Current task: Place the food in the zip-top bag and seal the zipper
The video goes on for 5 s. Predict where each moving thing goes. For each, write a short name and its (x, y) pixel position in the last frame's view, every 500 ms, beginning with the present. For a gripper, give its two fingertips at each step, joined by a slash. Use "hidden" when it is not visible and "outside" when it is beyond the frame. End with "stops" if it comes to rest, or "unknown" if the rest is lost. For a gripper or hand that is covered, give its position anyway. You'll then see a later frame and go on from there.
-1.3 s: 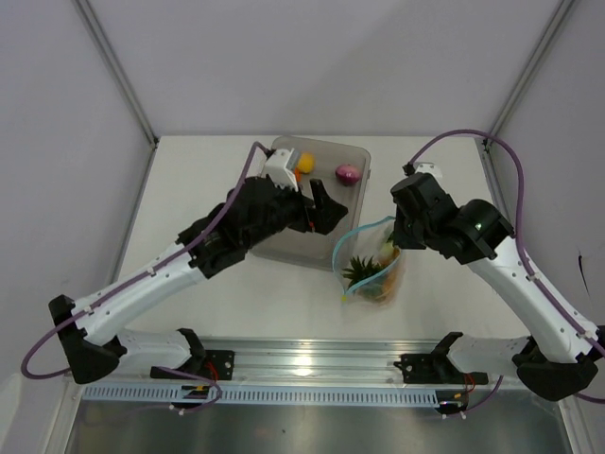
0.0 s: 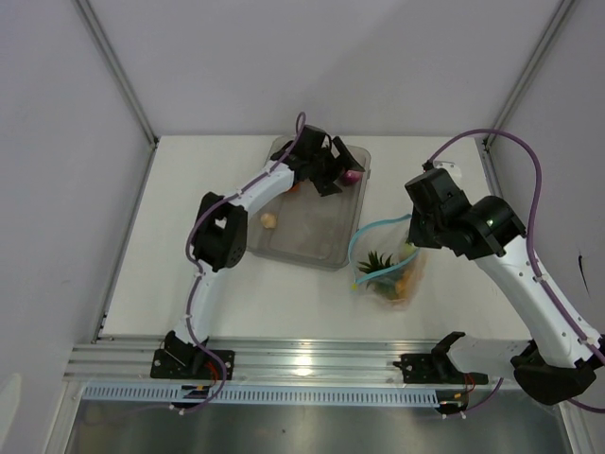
clear zip-top bag with blue zipper: (388, 263) (389, 264) (390, 264) (390, 265) (391, 264) (382, 257) (370, 251) (364, 249) stops
red onion: (350, 175) (349, 175) (349, 175) (349, 174) (350, 179) (341, 178) (333, 182) (340, 205) (356, 235) (371, 247) (371, 247)
toy pineapple: (387, 278) (387, 278) (388, 279) (389, 279) (389, 278) (379, 272) (368, 268) stops
robot's left gripper: (342, 190)/(362, 171) (340, 189)/(355, 165) (337, 184)/(349, 159) (339, 181)/(347, 162) (343, 180)/(348, 166) (332, 183)/(338, 170) (311, 177)/(319, 172) (337, 212)/(346, 216) (345, 230)/(355, 237) (336, 220)/(360, 234) (267, 197)/(296, 190)
robot's right gripper: (417, 235)/(417, 235) (416, 238)/(416, 238) (417, 239)/(417, 239) (418, 243)/(418, 243) (418, 243)/(418, 243) (410, 231)/(410, 231) (395, 222)/(395, 222) (384, 217)/(384, 217) stops

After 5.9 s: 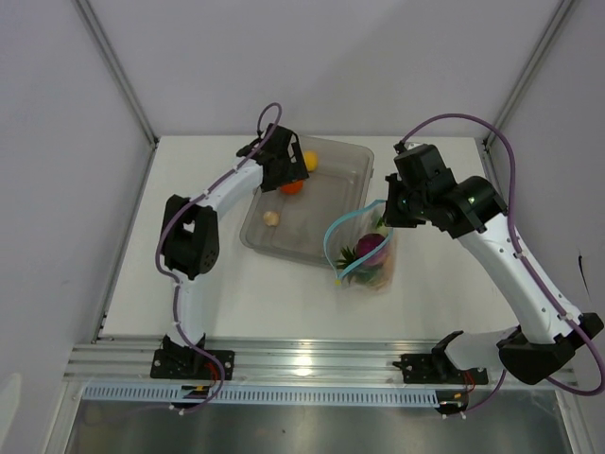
small orange pumpkin: (291, 184) (291, 183) (291, 183) (290, 183) (286, 184) (283, 185) hidden hidden (301, 180) (342, 213) (357, 247)
robot's left gripper: (277, 187)/(304, 178) (281, 189)/(304, 172) (285, 195)/(302, 172) (285, 199)/(298, 174) (284, 198)/(294, 175) (286, 195)/(294, 179) (289, 196)/(297, 181) (297, 204)/(308, 190) (300, 200)/(313, 191) (338, 231)/(344, 237) (346, 260)/(355, 266)

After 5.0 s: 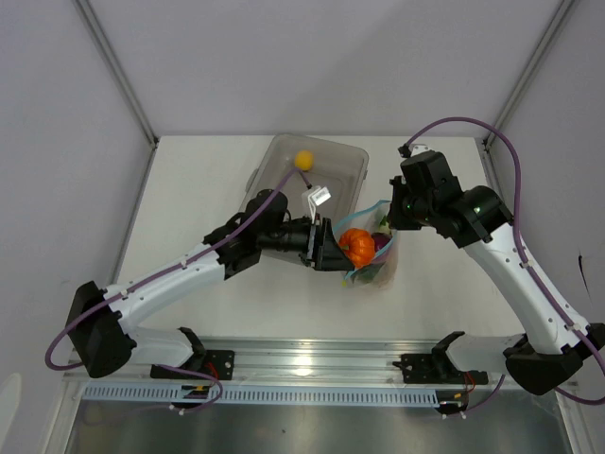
clear zip-top bag with blue zipper: (369, 246) (371, 248) (372, 249) (371, 251) (370, 253) (371, 255) (371, 256) (369, 257) (365, 260) (360, 258) (356, 254)
small orange pumpkin: (356, 247) (360, 243) (362, 244) (357, 258) (354, 268) (354, 270) (355, 272) (355, 275) (353, 279) (347, 276) (343, 273)
robot's left gripper: (345, 261)/(354, 267) (352, 259)/(363, 262) (344, 254)/(360, 256) (325, 229)/(347, 239) (302, 175)/(332, 178) (299, 146)/(326, 154) (297, 142)/(318, 161) (298, 145)/(311, 170) (297, 155)/(305, 179) (298, 161)/(305, 183) (300, 160)/(304, 172)
robot's right gripper: (389, 217)/(389, 217) (386, 223)/(386, 223) (387, 222)/(387, 222) (389, 220)/(389, 220) (392, 224)/(392, 224) (393, 228)/(393, 228) (391, 228)/(391, 228) (387, 228)/(387, 228) (377, 228)/(377, 228) stops

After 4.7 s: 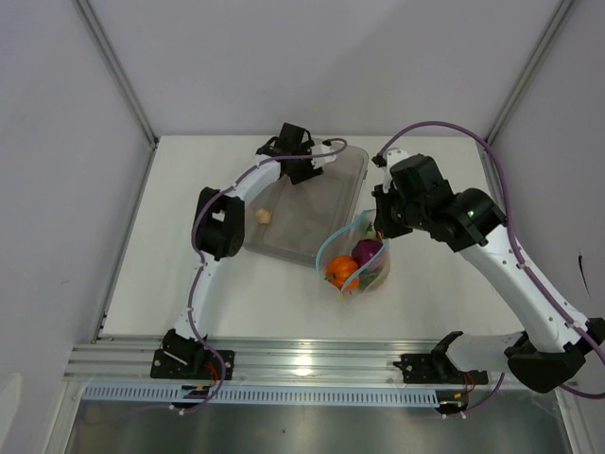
clear zip-top bag with blue zipper: (355, 254) (356, 254) (356, 253) (355, 253) (354, 252) (349, 252) (346, 249) (349, 247) (355, 248) (369, 253) (374, 257)
red onion: (368, 254) (368, 254) (369, 252) (366, 252) (364, 249) (360, 250) (357, 248) (360, 245) (365, 245) (377, 252) (381, 254)
small orange pumpkin: (342, 272) (344, 273) (344, 272) (343, 271) (341, 271) (338, 270) (334, 268) (338, 268) (345, 271) (360, 282) (366, 285)
robot's left gripper: (300, 162)/(305, 178) (300, 160)/(303, 167) (302, 163)/(302, 163) (298, 156)/(306, 170) (298, 138)/(315, 160) (302, 148)/(311, 170) (308, 153)/(314, 174) (311, 156)/(315, 170) (310, 173)/(313, 184) (311, 153)/(318, 160) (309, 149)/(312, 148)
robot's right gripper: (375, 225)/(375, 225) (375, 224)/(375, 224) (375, 223)/(375, 223) (374, 222)/(374, 222) (371, 220)/(371, 220) (366, 221)/(366, 221) (362, 220)/(362, 220) (366, 216)/(366, 216) (372, 214)/(372, 214) (385, 221)/(385, 221) (392, 220)/(392, 220)

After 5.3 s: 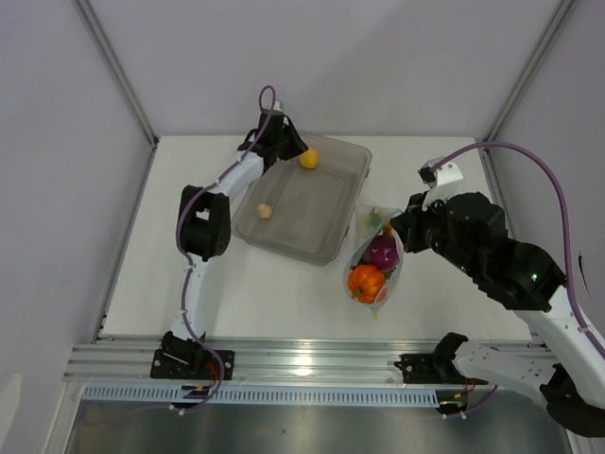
yellow lemon: (309, 159) (311, 158) (312, 158) (302, 160) (285, 164) (278, 167) stops
translucent grey plastic bin: (303, 198) (304, 196) (304, 196) (297, 197) (292, 198) stops
small beige garlic bulb: (265, 211) (265, 210) (266, 209) (260, 212) (257, 216) stops
robot's left gripper: (303, 151)/(307, 149) (303, 152)/(308, 148) (316, 154)/(318, 150) (301, 176)/(301, 176) (313, 166)/(313, 165) (294, 135)/(299, 130) (276, 155)/(290, 144) (269, 167)/(288, 155) (272, 163)/(289, 148) (271, 179)/(285, 159) (275, 177)/(285, 159)

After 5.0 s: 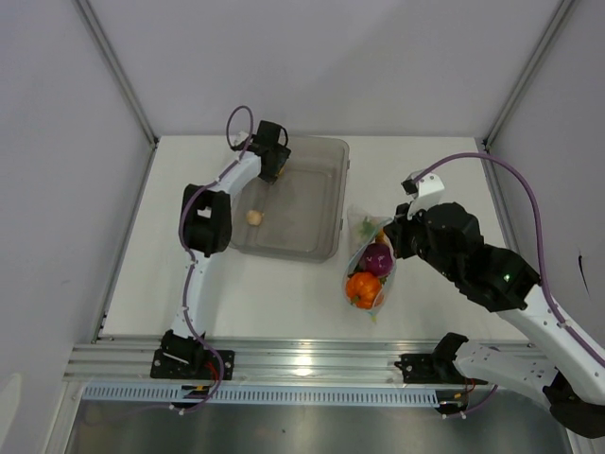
robot's left gripper: (276, 177)/(286, 159) (275, 179)/(289, 163) (275, 156)/(291, 146) (256, 146)/(270, 136) (261, 152)/(274, 142) (265, 157)/(277, 144) (283, 160)/(284, 159) (296, 156)/(299, 154) (266, 144)/(276, 138) (265, 155)/(276, 147) (269, 163)/(284, 153)

